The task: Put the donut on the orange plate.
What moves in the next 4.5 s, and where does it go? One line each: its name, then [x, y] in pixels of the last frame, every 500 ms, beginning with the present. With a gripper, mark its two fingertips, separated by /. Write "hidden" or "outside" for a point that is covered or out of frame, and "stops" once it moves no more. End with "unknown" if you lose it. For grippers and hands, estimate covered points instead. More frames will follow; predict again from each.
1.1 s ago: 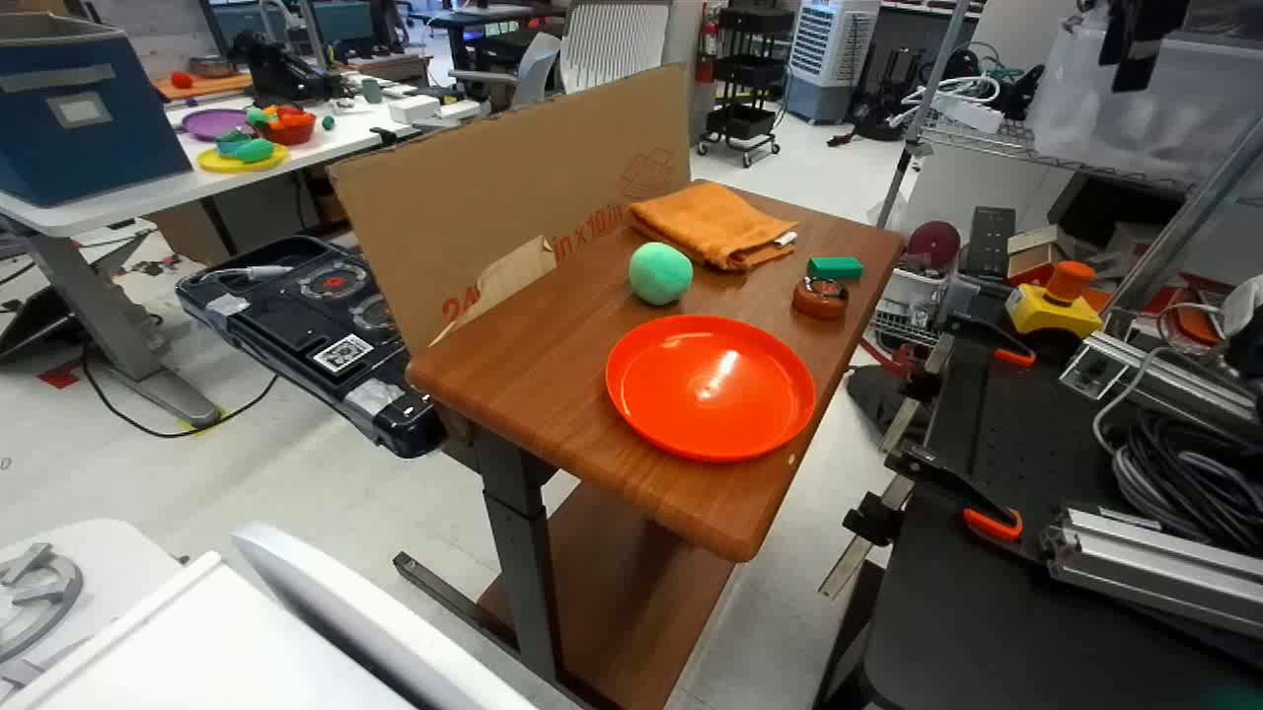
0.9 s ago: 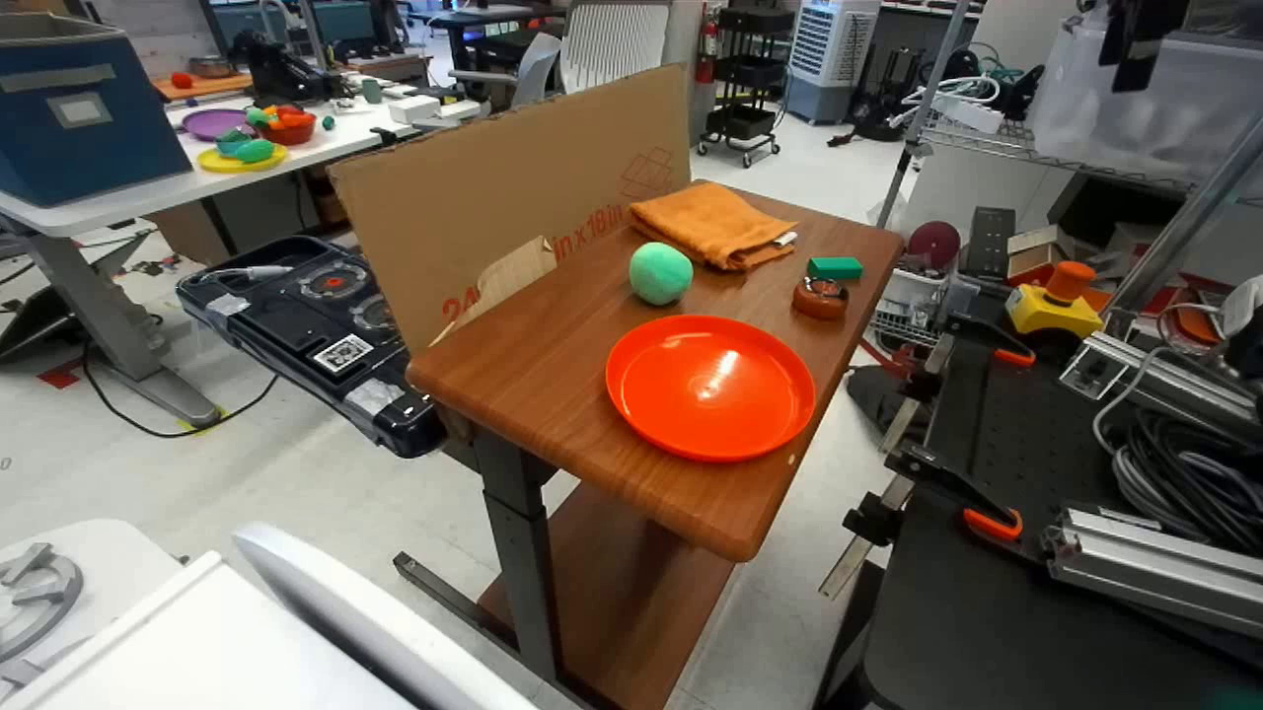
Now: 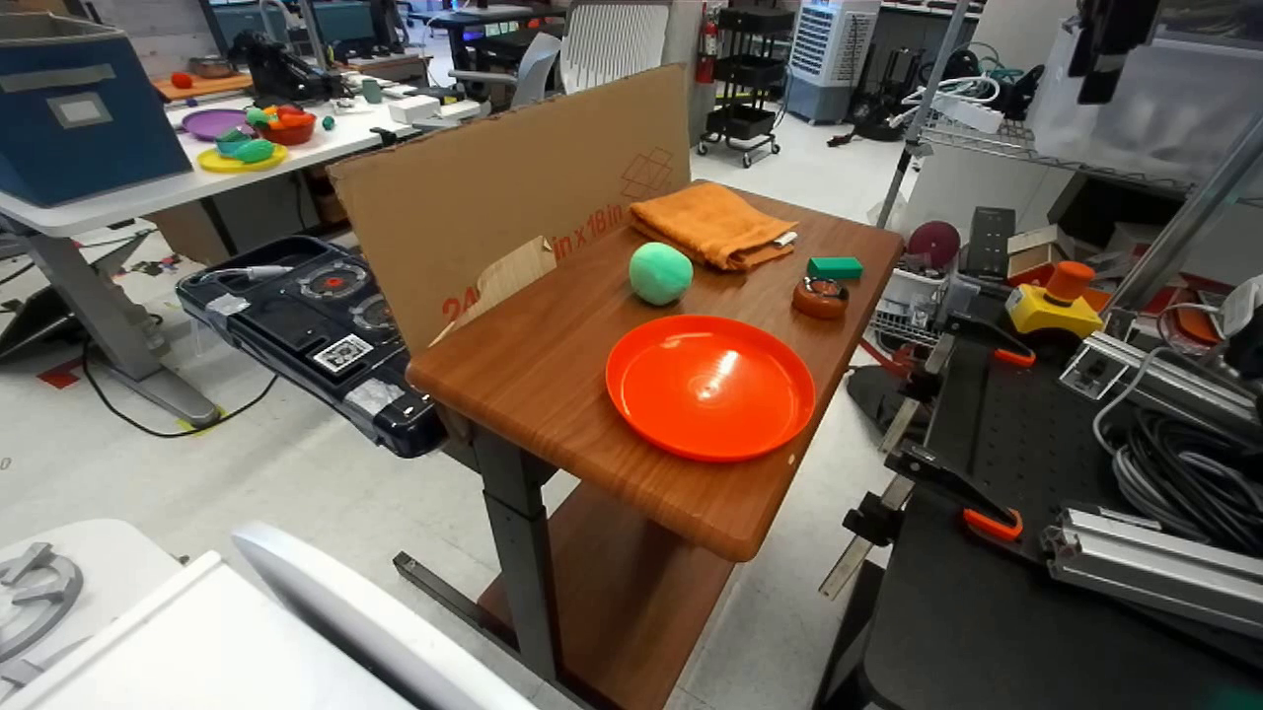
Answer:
brown chocolate donut: [821, 298] [821, 298] [821, 298] [821, 298] [821, 298] [808, 308] [796, 319] [781, 330] [760, 340] [738, 351]
gripper: [1083, 75]/[1094, 100] [946, 159]/[941, 192] [868, 230]/[848, 268] [833, 267]/[811, 306] [822, 291]/[806, 321] [822, 292]/[807, 320] [819, 294]/[809, 325] [769, 327]/[756, 361] [733, 337]/[717, 376] [767, 330]/[761, 385]

